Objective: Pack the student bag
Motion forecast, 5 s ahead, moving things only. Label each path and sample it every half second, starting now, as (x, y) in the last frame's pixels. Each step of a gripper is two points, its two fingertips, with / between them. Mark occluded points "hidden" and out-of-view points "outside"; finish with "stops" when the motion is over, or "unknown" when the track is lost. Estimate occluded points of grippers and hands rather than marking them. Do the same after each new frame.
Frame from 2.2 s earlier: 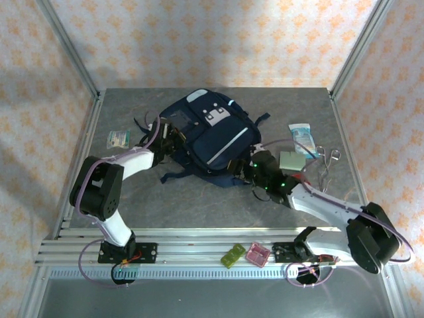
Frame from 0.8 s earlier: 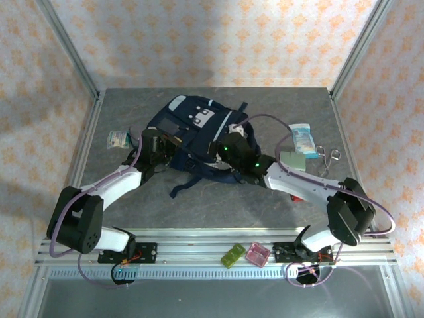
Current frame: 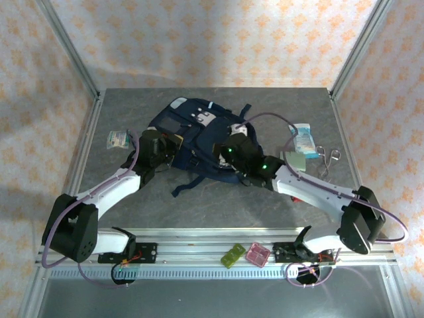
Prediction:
navy blue backpack: (203, 138) (205, 138) (207, 137) (208, 136) (207, 136) (203, 134) (199, 132) stops
left gripper: (183, 138)/(180, 147) (184, 138)/(180, 147) (186, 136)/(182, 147) (187, 136)/(183, 147) (186, 137)/(182, 147) (185, 137)/(182, 147) (185, 137)/(181, 147) (188, 142)/(183, 152) (191, 147)/(185, 157) (193, 150)/(188, 157) (193, 148)/(192, 151)
right gripper: (213, 149)/(218, 159) (190, 163)/(197, 170) (193, 161)/(197, 166) (199, 158)/(202, 163) (210, 158)/(215, 165) (205, 152)/(209, 160) (195, 144)/(198, 153) (198, 148)/(201, 156) (201, 152)/(203, 159) (202, 156)/(204, 162) (201, 157)/(203, 163)

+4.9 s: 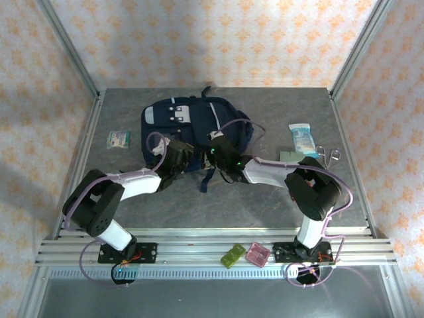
left gripper: (193, 148)/(192, 151) (194, 147)/(192, 150) (194, 146)/(192, 150) (192, 147)/(190, 151) (192, 147)/(189, 152) (188, 143)/(183, 152) (193, 146)/(188, 154) (200, 149)/(196, 157) (198, 151)/(196, 155) (200, 147)/(197, 150) (202, 145)/(199, 149)
right gripper: (201, 157)/(203, 163) (201, 157)/(203, 162) (204, 157)/(205, 162) (215, 157)/(216, 162) (225, 164)/(226, 169) (209, 168)/(211, 177) (208, 166)/(210, 176) (211, 162)/(214, 174) (233, 167)/(235, 173) (215, 165)/(217, 175) (203, 163)/(206, 172)

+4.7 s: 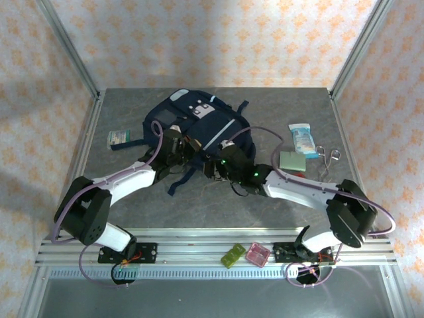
navy blue backpack: (199, 133) (200, 133) (201, 133) (202, 135) (203, 135) (209, 135) (209, 136) (209, 135) (210, 134) (215, 134) (216, 134)
left gripper: (201, 145)/(198, 149) (202, 144)/(199, 148) (203, 144)/(200, 148) (206, 146)/(203, 149) (207, 142)/(205, 146) (193, 141)/(189, 148) (191, 150)/(186, 159) (195, 153)/(192, 158) (194, 149)/(192, 153) (189, 142)/(187, 145) (193, 148)/(190, 152)
right gripper: (205, 164)/(206, 175) (202, 163)/(206, 171) (206, 166)/(208, 170) (227, 165)/(228, 169) (227, 170)/(229, 175) (205, 170)/(208, 177) (196, 169)/(201, 178) (206, 167)/(210, 175) (221, 165)/(223, 171) (220, 166)/(222, 172) (210, 167)/(213, 173)

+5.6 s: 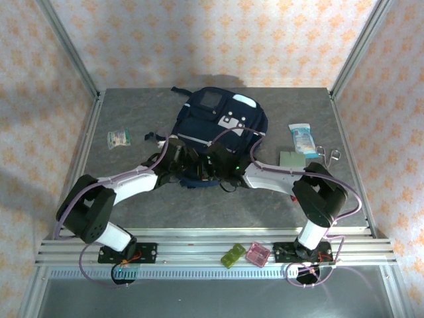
navy blue backpack: (217, 134) (218, 134) (216, 133) (214, 133) (214, 133) (215, 132) (216, 131) (219, 133) (224, 139) stops
left gripper: (198, 156)/(195, 161) (194, 152)/(192, 157) (187, 141)/(184, 147) (187, 141)/(182, 150) (196, 157)/(191, 163) (194, 157)/(192, 160) (193, 155)/(191, 158) (192, 150)/(189, 154) (189, 137)/(186, 144) (193, 142)/(188, 152) (200, 151)/(195, 160)
right gripper: (198, 169)/(201, 175) (212, 169)/(215, 175) (210, 170)/(212, 175) (202, 170)/(204, 176) (200, 170)/(202, 176) (209, 165)/(211, 171) (226, 157)/(227, 162) (230, 155)/(233, 161) (225, 160)/(231, 167) (222, 150)/(229, 158) (220, 142)/(226, 149)

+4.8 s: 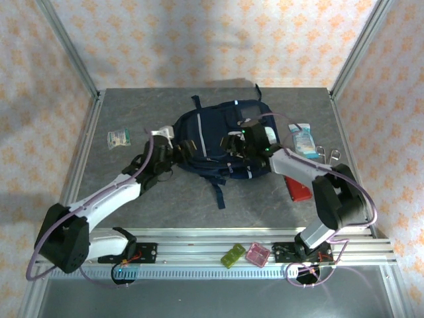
left gripper: (196, 148)/(190, 159) (206, 155)/(202, 161) (213, 158)/(209, 166) (218, 158)/(216, 164) (220, 157)/(219, 161) (212, 155)/(211, 160) (216, 153)/(212, 163) (211, 151)/(209, 159) (207, 150)/(206, 156) (206, 148)/(204, 154) (209, 151)/(206, 160)
right gripper: (221, 143)/(227, 151) (218, 140)/(223, 147) (221, 138)/(224, 143) (223, 137)/(225, 141) (224, 136)/(226, 140) (222, 135)/(225, 139) (221, 134)/(224, 138) (221, 132)/(223, 136) stops

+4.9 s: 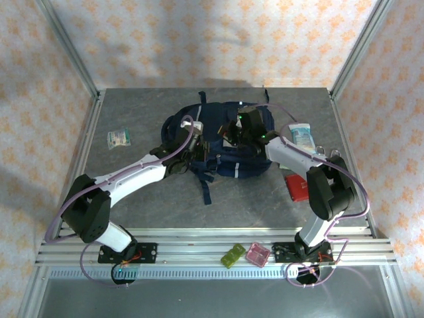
navy blue backpack: (219, 140) (219, 140) (219, 140) (217, 140) (213, 136) (214, 136) (212, 136) (211, 134) (205, 131) stops
left gripper: (209, 149)/(205, 160) (208, 156)/(207, 161) (203, 157)/(201, 162) (200, 160)/(199, 165) (211, 165)/(210, 171) (213, 164)/(211, 170) (209, 164)/(207, 170) (197, 163)/(196, 168) (217, 164)/(216, 170) (220, 164)/(219, 170) (221, 165)/(220, 170)
right gripper: (218, 132)/(221, 136) (218, 133)/(221, 137) (218, 134)/(221, 138) (218, 132)/(221, 137) (220, 125)/(224, 131) (218, 142)/(223, 149) (216, 147)/(219, 151) (217, 144)/(220, 147) (225, 129)/(228, 133) (221, 137)/(227, 143) (219, 143)/(224, 148)

